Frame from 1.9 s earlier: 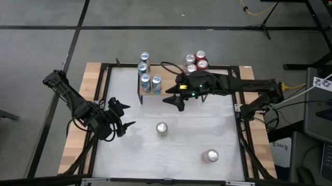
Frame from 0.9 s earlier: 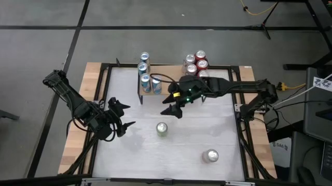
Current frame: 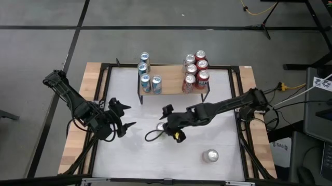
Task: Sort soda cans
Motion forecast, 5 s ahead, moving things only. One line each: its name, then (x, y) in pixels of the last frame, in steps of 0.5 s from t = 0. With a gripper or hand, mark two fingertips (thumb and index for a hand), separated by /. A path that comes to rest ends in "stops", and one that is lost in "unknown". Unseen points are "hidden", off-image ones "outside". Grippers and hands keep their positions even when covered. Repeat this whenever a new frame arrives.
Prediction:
green soda can: (162, 129) (162, 129) (162, 129) (162, 129) (162, 129) (162, 129) (162, 128) (163, 124) (164, 117) (168, 103) (173, 86)
robot's left gripper: (131, 108)/(136, 122) (136, 117)/(140, 131) (137, 118)/(141, 132) (137, 118)/(141, 132) (137, 118)/(141, 132) (137, 117)/(141, 132) (137, 115)/(141, 129) (129, 97)/(130, 113) (126, 97)/(125, 111) (127, 98)/(126, 112) (131, 100)/(130, 113)
robot's right gripper: (166, 134)/(161, 121) (165, 136)/(157, 126) (165, 135)/(156, 125) (166, 134)/(156, 125) (166, 133)/(158, 124) (164, 127)/(161, 116) (164, 125)/(165, 114) (164, 126)/(165, 114) (163, 121)/(164, 109) (169, 104)/(172, 92) (172, 86)/(176, 75)

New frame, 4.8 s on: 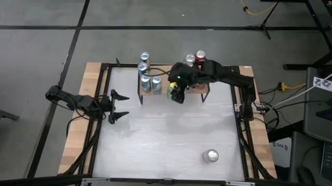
green soda can: (172, 91) (175, 78) (175, 70) (175, 65) stops
human hand: outside outside outside (196, 185)/(195, 179) (196, 184)/(194, 177) (195, 182)/(194, 176) (194, 181)/(194, 175) (193, 180)/(194, 174) (192, 180)/(194, 173) (192, 179)/(193, 173) outside
robot's left gripper: (129, 99)/(129, 112) (131, 100)/(131, 113) (131, 94)/(133, 106) stops
robot's right gripper: (171, 93)/(175, 82) (174, 78)/(178, 67) (173, 70)/(177, 59) (174, 67)/(177, 56) (174, 66)/(177, 56) (173, 67)/(176, 57) stops

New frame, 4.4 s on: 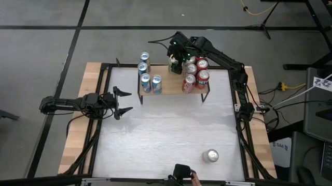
silver and orange soda can: (210, 156) (210, 156) (210, 156) (210, 156) (210, 156) (210, 156) (210, 156) (210, 156) (210, 156) (208, 155) (197, 149)
robot's right gripper: (172, 67)/(175, 56) (171, 67)/(175, 56) (172, 66)/(175, 54) (177, 85)/(178, 70) (189, 130)/(190, 114) (211, 162)/(214, 146) (214, 163)/(216, 148) (212, 162)/(215, 147) (210, 160)/(213, 146) (209, 162)/(212, 148) (209, 160)/(211, 149)

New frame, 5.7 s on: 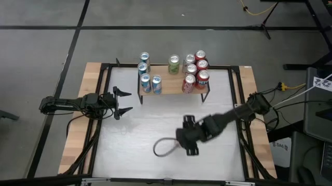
silver and orange soda can: (183, 142) (180, 119) (177, 97) (175, 78) (175, 75) stops
robot's right gripper: (184, 144)/(183, 132) (175, 113)/(174, 101) (176, 89)/(176, 78) (178, 78)/(179, 68) (177, 77)/(178, 67) (177, 77)/(177, 67) (176, 78)/(177, 68) (174, 77)/(175, 67) (174, 78)/(175, 66) (175, 74)/(176, 61) (183, 71)/(185, 56)

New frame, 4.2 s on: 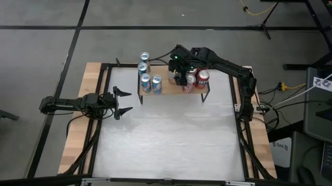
robot's right gripper: (174, 78)/(175, 65) (174, 70)/(176, 56) (193, 76)/(194, 60) (207, 91)/(208, 77) (204, 101)/(206, 89) (210, 103)/(211, 91) (208, 103)/(210, 92) (208, 105)/(209, 94) (208, 104)/(209, 96) (208, 102)/(208, 100) (206, 103)/(206, 103)

